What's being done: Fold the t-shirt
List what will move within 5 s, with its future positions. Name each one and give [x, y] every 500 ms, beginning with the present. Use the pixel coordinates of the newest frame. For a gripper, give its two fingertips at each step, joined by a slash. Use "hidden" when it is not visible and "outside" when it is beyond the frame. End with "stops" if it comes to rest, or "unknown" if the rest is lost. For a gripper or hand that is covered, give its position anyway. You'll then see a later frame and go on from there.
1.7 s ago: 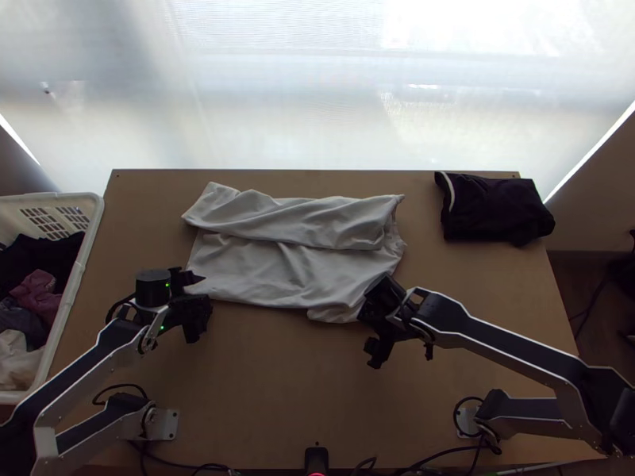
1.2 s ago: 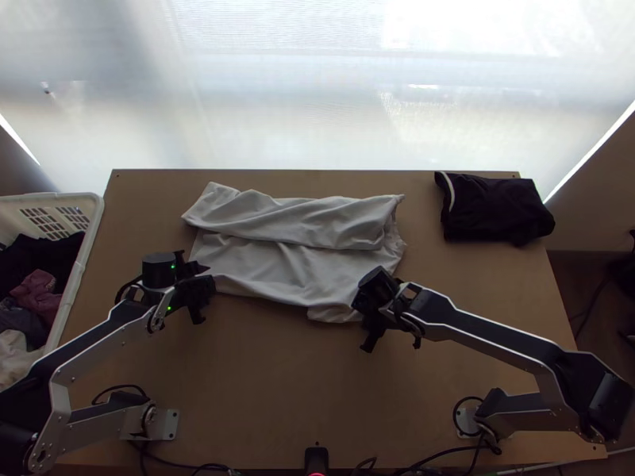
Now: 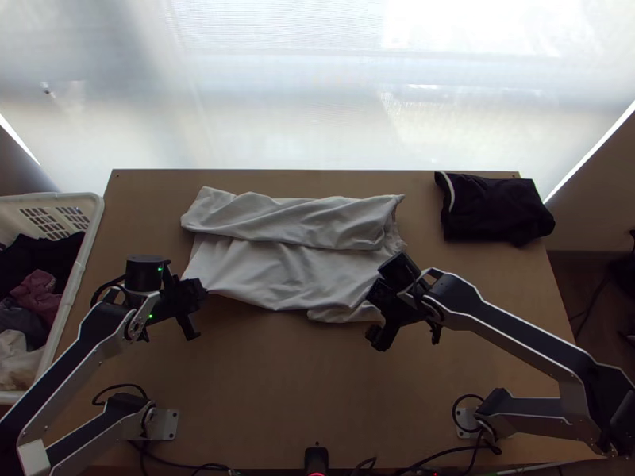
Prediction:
light grey t-shirt: [295, 253] [295, 253] [296, 259] [302, 287] [306, 288] [307, 278] stops
robot's left gripper: [207, 294]/[207, 294] [205, 293]/[205, 293] [198, 292]/[198, 292] [193, 332]/[193, 332] [204, 304]/[204, 304] [211, 260]/[211, 260] [213, 246]/[213, 246] [204, 224]/[217, 251] [189, 222]/[208, 241] [195, 257]/[197, 258] [184, 287]/[211, 300]
robot's right gripper: [363, 338]/[380, 308] [355, 318]/[364, 299] [368, 326]/[368, 325] [399, 368]/[399, 368] [404, 321]/[405, 321] [400, 272]/[400, 272] [395, 265]/[396, 264] [391, 269]/[414, 253] [409, 254]/[420, 245] [372, 264]/[372, 264] [342, 276]/[342, 276]

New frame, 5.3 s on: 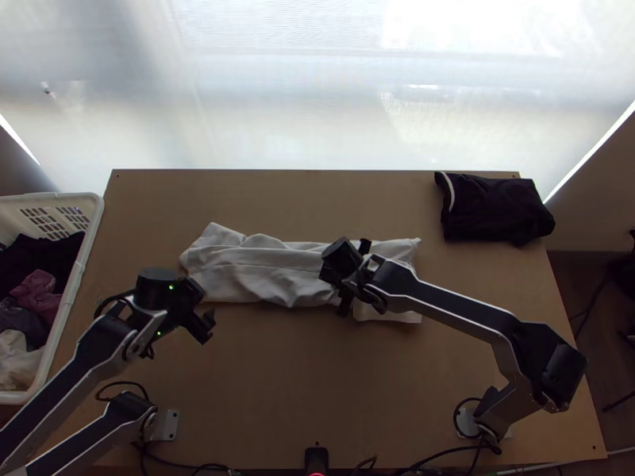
light grey t-shirt: [304, 275] [304, 275] [304, 275] [304, 274] [304, 273] [307, 272] [317, 277] [331, 280] [339, 281] [352, 283] [358, 285]
robot's left gripper: [188, 285]/[213, 311] [221, 288]/[230, 319] [224, 288]/[230, 316] [216, 272]/[224, 299] [225, 272]/[228, 281] [223, 258]/[224, 262] [248, 245]/[249, 250] [282, 261]/[282, 265] [309, 266]/[307, 270] [358, 276]/[355, 279] [386, 305]/[380, 307]
robot's right gripper: [340, 272]/[340, 272] [339, 268]/[339, 268] [336, 267]/[336, 267] [336, 267]/[336, 267] [336, 266]/[336, 266] [330, 276]/[330, 276] [324, 285]/[324, 285] [333, 258]/[333, 258] [373, 236]/[373, 236] [431, 238]/[431, 238] [462, 249]/[462, 249]

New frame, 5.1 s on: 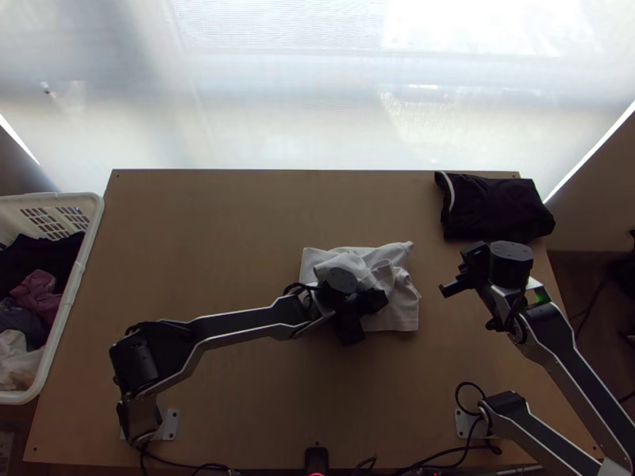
robot's left gripper: [389, 306]/[381, 308] [399, 303]/[372, 311] [397, 296]/[367, 312] [367, 270]/[348, 305] [301, 244]/[308, 259] [294, 288]/[294, 288] [308, 300]/[308, 300] [303, 303]/[303, 303] stops
robot's right gripper: [464, 251]/[464, 251] [469, 262]/[469, 262] [464, 264]/[464, 264] [452, 265]/[452, 265] [399, 269]/[399, 269] [348, 265]/[348, 265] [318, 267]/[318, 267] [305, 280]/[305, 280] [307, 295]/[307, 295] [310, 309]/[310, 309] [318, 300]/[318, 300]

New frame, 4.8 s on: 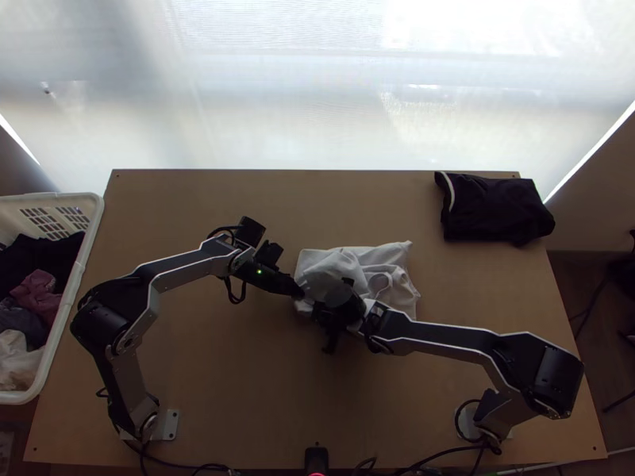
light grey t-shirt: [357, 284] [359, 280] [359, 280] [366, 275] [368, 274] [368, 274] [368, 274] [369, 274] [370, 274] stops
robot's left gripper: [302, 299]/[302, 299] [301, 301]/[301, 301] [305, 306]/[305, 306] [309, 307]/[309, 307] [314, 298]/[314, 298] [317, 257]/[331, 262] [336, 279]/[339, 280] stops
robot's right gripper: [314, 308]/[314, 308] [322, 287]/[322, 287] [326, 289]/[326, 289] [345, 283]/[345, 283] [363, 274]/[363, 274] [361, 273]/[361, 273] [359, 262]/[359, 262] [352, 255]/[352, 255] [344, 262]/[344, 262] [379, 254]/[379, 254] [438, 257]/[438, 257]

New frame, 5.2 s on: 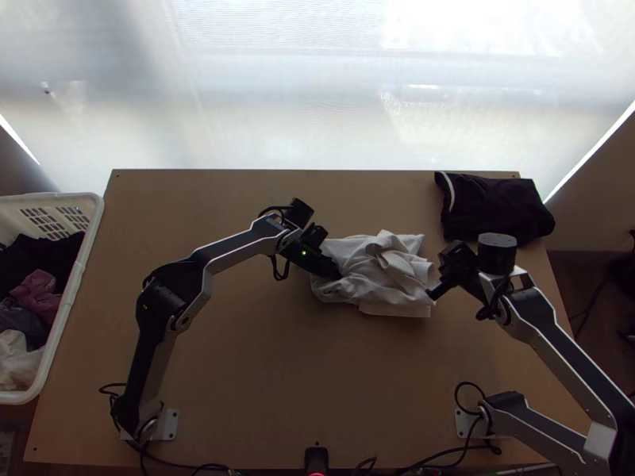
robot's left gripper: [339, 282]/[339, 282] [337, 282]/[337, 282] [336, 281]/[336, 281] [335, 282]/[335, 282] [335, 283]/[335, 283] [335, 281]/[335, 281] [339, 267]/[355, 277] [297, 239]/[314, 253] [262, 218]/[282, 232] [235, 208]/[257, 222] [214, 199]/[237, 213]
robot's right gripper: [436, 255]/[436, 255] [383, 259]/[383, 259] [352, 271]/[352, 271] [368, 262]/[368, 262] [412, 262]/[412, 262] [451, 268]/[451, 268] [437, 275]/[456, 262] [383, 306]/[403, 277] [348, 310]/[358, 278] [332, 316]/[336, 286] [334, 301]/[334, 275]

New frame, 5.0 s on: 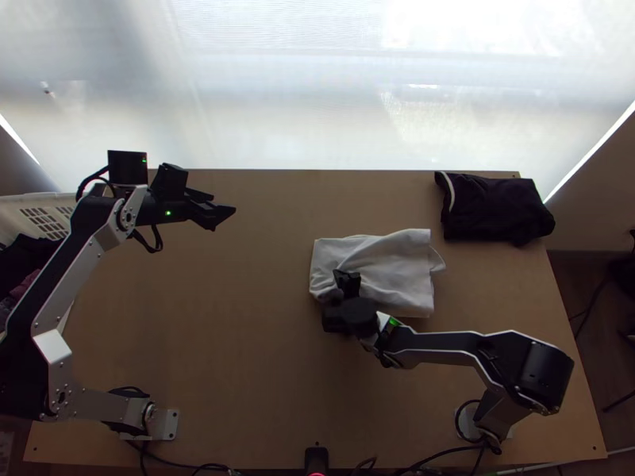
light grey t-shirt: [377, 273] [376, 263] [379, 241] [375, 207] [369, 170] [385, 153] [407, 142] [430, 156] [455, 170] [486, 185] [499, 198]
robot's left gripper: [214, 199]/[237, 213] [194, 195]/[218, 207] [176, 194]/[201, 201] [166, 191]/[191, 194] [162, 194]/[189, 195] [161, 197]/[189, 197] [162, 205]/[189, 205] [161, 208]/[190, 209] [163, 212]/[192, 214] [169, 215]/[198, 217] [175, 215]/[203, 219]
robot's right gripper: [334, 301]/[334, 275] [332, 271]/[332, 269] [341, 228]/[341, 227] [349, 158]/[350, 157] [357, 123]/[358, 122] [378, 103]/[380, 101] [419, 94]/[421, 93] [448, 107]/[450, 106] [489, 130]/[491, 129] [535, 163]/[537, 162] [535, 197]/[561, 195]

